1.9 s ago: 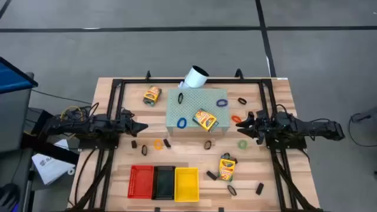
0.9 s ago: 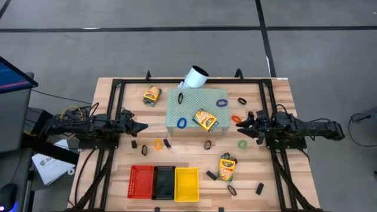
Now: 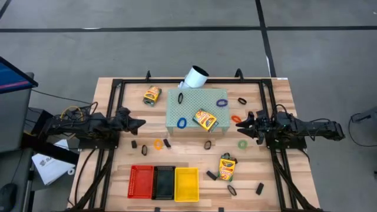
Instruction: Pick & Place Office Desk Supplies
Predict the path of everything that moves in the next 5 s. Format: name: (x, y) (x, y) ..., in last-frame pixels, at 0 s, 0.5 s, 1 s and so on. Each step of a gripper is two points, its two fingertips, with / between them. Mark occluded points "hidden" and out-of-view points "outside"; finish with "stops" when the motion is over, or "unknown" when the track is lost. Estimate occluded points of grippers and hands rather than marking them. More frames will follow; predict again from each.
robot's left gripper: (146, 121)/(146, 121) (142, 126)/(142, 125) (142, 126)/(142, 125) (149, 122)/(149, 122) (151, 114)/(151, 114) (152, 114)/(151, 114) (151, 114)/(151, 114) (145, 106)/(143, 107) (141, 88)/(139, 95) (144, 81)/(144, 88) (145, 91)/(145, 100)
robot's right gripper: (237, 130)/(235, 125) (237, 130)/(235, 125) (237, 130)/(235, 125) (237, 130)/(235, 125) (237, 130)/(235, 125) (240, 116)/(239, 113) (247, 106)/(245, 104) (249, 110)/(245, 108) (246, 112)/(244, 107) (217, 140)/(216, 129) (214, 176)/(211, 164)

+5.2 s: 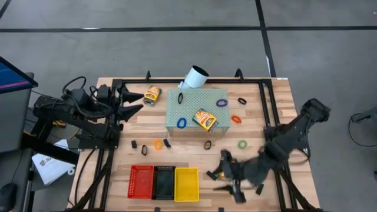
robot's left gripper: (145, 96)/(144, 106) (146, 105)/(145, 116) (147, 106)/(146, 117) (149, 105)/(151, 115) (154, 124)/(155, 133) (156, 130)/(157, 140) (155, 132)/(156, 141) (156, 134)/(156, 143) stops
robot's right gripper: (212, 190)/(209, 177) (206, 175)/(208, 165) (198, 139)/(202, 131) (203, 139)/(208, 129) (193, 144)/(198, 135) (197, 136)/(202, 128) (200, 137)/(203, 129) (205, 134)/(207, 127) (204, 129)/(206, 122) (206, 128)/(208, 121) (207, 127)/(208, 123)

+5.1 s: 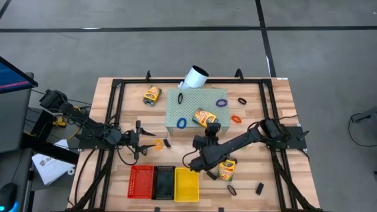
yellow and green crayon box: (206, 118) (200, 132) (194, 148) (188, 170) (184, 173) (183, 175) (183, 178) (185, 179) (183, 180) (183, 183) (183, 184)
robot's right gripper: (207, 128)/(208, 125) (203, 138)/(204, 135) (199, 154)/(200, 150) (191, 178)/(192, 173) (187, 181)/(188, 176) (188, 182)/(189, 178) (187, 186)/(190, 182) (187, 182)/(191, 180) (184, 187)/(188, 185) (180, 186)/(187, 183) (179, 187)/(188, 184)

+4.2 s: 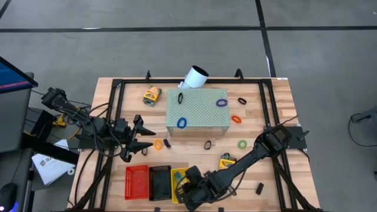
robot's left gripper: (156, 134)/(153, 144) (156, 135)/(153, 144) (157, 137)/(154, 146) (157, 137)/(154, 146) (157, 137)/(154, 146) (157, 137)/(154, 146) (157, 150)/(154, 157) (151, 159)/(151, 159) (136, 168)/(136, 168) (116, 161)/(116, 161) (122, 170)/(122, 170)
robot's right gripper: (183, 187)/(187, 185) (179, 183)/(187, 180) (179, 188)/(187, 184) (179, 189)/(188, 184) (181, 189)/(189, 183) (181, 183)/(187, 179) (184, 176)/(188, 174) (196, 163)/(197, 162) (207, 168)/(207, 168) (211, 165)/(211, 165) (212, 168)/(212, 168)

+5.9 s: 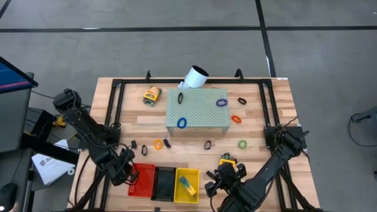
robot's left gripper: (130, 173)/(130, 173) (127, 179)/(127, 179) (134, 175)/(134, 175) (161, 171)/(161, 171) (153, 179)/(153, 179) (135, 183)/(135, 183) (135, 181)/(135, 181) (138, 179)/(138, 179) stops
robot's right gripper: (214, 170)/(214, 170) (214, 168)/(214, 168) (214, 167)/(214, 167) (207, 168)/(207, 168) (187, 181)/(194, 175) (183, 186)/(190, 181) (182, 182)/(189, 178) (184, 185)/(190, 180) (183, 188)/(189, 183) (185, 185)/(191, 181) (182, 180)/(186, 178)

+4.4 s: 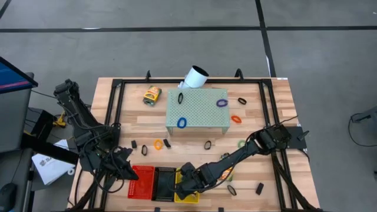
yellow and green crayon box: (187, 185) (184, 184) (183, 182) (182, 181) stops
robot's left gripper: (138, 179)/(138, 179) (138, 179)/(138, 179) (138, 179)/(138, 179) (138, 180)/(138, 180) (138, 180)/(138, 180) (138, 181)/(138, 181) (135, 183)/(135, 183) (141, 178)/(141, 178) (150, 168)/(150, 168) (155, 161)/(155, 161) (158, 155)/(158, 155)
robot's right gripper: (185, 186)/(192, 182) (182, 182)/(187, 180) (180, 178)/(184, 176) (177, 179)/(182, 178) (174, 175)/(181, 175) (172, 173)/(178, 172) (200, 170)/(207, 169) (214, 183)/(221, 182) (227, 190)/(234, 188) (215, 178)/(218, 171) (233, 159)/(236, 156)

